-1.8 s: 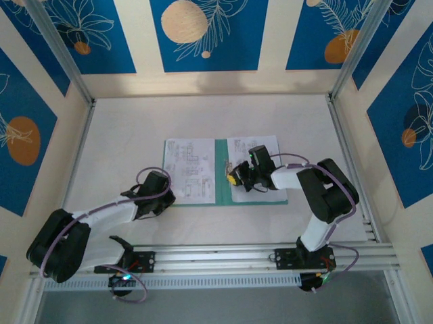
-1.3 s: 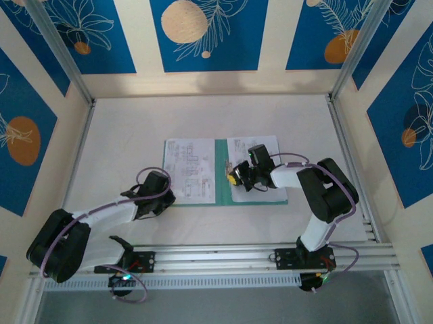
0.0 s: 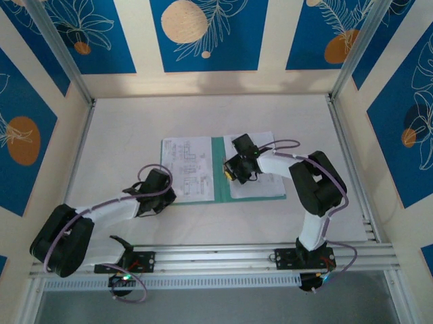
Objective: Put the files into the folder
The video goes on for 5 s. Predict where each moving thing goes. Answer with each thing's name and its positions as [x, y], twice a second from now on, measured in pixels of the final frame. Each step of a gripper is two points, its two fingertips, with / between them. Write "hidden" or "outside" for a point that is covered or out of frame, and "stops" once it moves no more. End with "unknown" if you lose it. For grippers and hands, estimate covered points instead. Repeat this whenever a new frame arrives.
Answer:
robot's left gripper: [172, 198]/[172, 198] [173, 197]/[173, 197] [175, 196]/[175, 195] [175, 195]/[176, 195] [174, 196]/[176, 195] [176, 198]/[180, 196] [178, 196]/[181, 194] stops
robot's right gripper: [228, 176]/[228, 176] [228, 175]/[228, 176] [228, 175]/[228, 176] [228, 176]/[228, 176] [228, 177]/[229, 177] [228, 178]/[228, 178] [229, 179]/[230, 179] [224, 177]/[225, 177] [206, 173]/[206, 173] [229, 167]/[230, 167] [229, 191]/[231, 192]

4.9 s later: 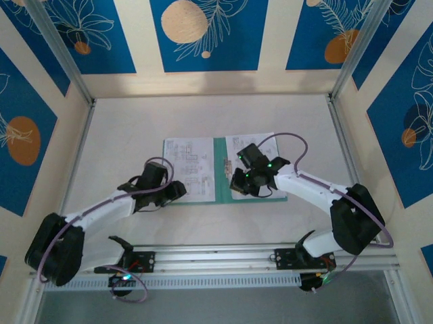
printed white paper sheets: [254, 166] [254, 166] [254, 166] [254, 166] [254, 167] [254, 167] [254, 168] [255, 170] [256, 172] stops
robot's left gripper: [175, 197]/[184, 192] [158, 198]/[168, 191] [153, 201]/[164, 194] [154, 195]/[167, 189] [155, 191]/[167, 187] [157, 195]/[169, 191] [155, 196]/[168, 192] [157, 195]/[169, 193] [165, 182]/[174, 180] [172, 182]/[176, 181] [177, 179]/[177, 179]
robot's right gripper: [232, 188]/[234, 189] [225, 193]/[225, 193] [226, 195]/[227, 195] [225, 195]/[225, 195] [224, 195]/[224, 196] stops

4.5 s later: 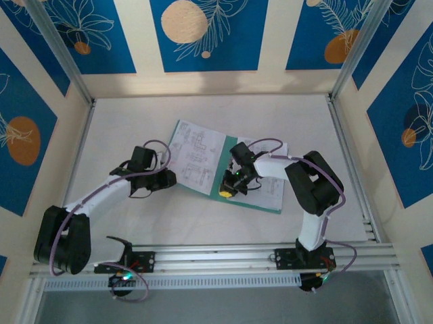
green folder: [225, 169] [223, 167] [220, 165] [210, 166] [200, 166] [208, 172] [211, 177] [211, 178] [213, 177] [216, 177] [220, 176]
printed white paper sheets: [258, 174] [257, 173] [253, 173] [236, 174] [219, 176] [215, 176] [215, 177] [215, 178] [217, 177] [220, 176] [224, 175]
robot's left gripper: [172, 182]/[176, 181] [176, 179]/[176, 179] [172, 180]/[172, 180] [153, 178]/[153, 178] [153, 179]/[153, 179] [176, 184]/[181, 185] [213, 198]/[225, 202] [185, 183]/[199, 181] [176, 193]/[186, 190] [192, 192]/[198, 191] [172, 180]/[193, 176]
robot's right gripper: [221, 194]/[222, 195] [221, 194]/[221, 194] [217, 190]/[224, 192] [253, 180]/[257, 183] [244, 186]/[244, 186] [242, 186]/[243, 186] [246, 185]/[247, 185] [265, 171]/[272, 175] [261, 176]/[271, 181] [265, 180]/[275, 185] [276, 165]/[298, 178]

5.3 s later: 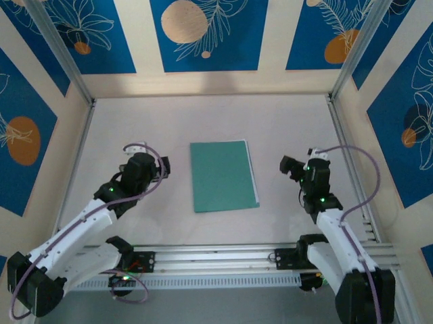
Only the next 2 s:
robot's left gripper: [136, 164]/[162, 159] [115, 167]/[142, 165] [122, 163]/[146, 163] [125, 163]/[149, 163] [123, 152]/[147, 151]
robot's right gripper: [289, 158]/[312, 165] [280, 155]/[301, 158] [276, 148]/[298, 149] stops

